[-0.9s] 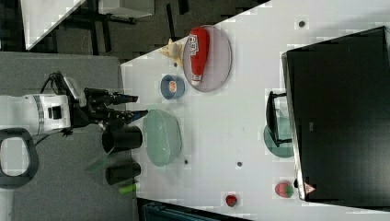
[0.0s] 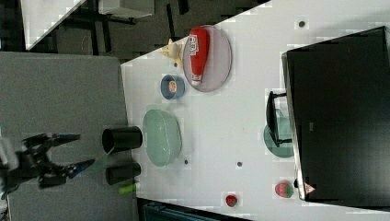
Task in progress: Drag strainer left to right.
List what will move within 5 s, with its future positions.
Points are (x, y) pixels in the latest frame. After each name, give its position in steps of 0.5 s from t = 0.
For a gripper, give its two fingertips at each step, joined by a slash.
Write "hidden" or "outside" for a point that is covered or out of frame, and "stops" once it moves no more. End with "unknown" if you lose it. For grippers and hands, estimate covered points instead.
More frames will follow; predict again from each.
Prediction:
green oval strainer: (162, 137) (162, 137) (162, 137) (162, 137) (164, 137) (168, 136) (176, 134) (188, 133) (202, 133) (213, 131) (223, 130)
black two-finger gripper: (80, 137)/(95, 161) (115, 134)/(126, 158) (141, 128)/(148, 152) (159, 121)/(161, 143) (164, 124)/(168, 146) (171, 124)/(175, 148) (180, 121)/(183, 146) (193, 119)/(195, 145) (209, 117)/(211, 145) (223, 114)/(225, 144) (237, 111)/(239, 143)

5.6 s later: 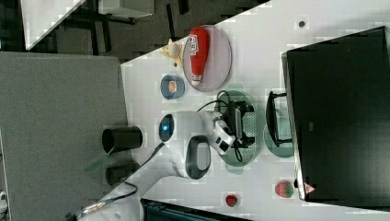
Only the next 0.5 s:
black two-finger gripper: (253, 108)/(255, 141) (199, 104)/(206, 133)

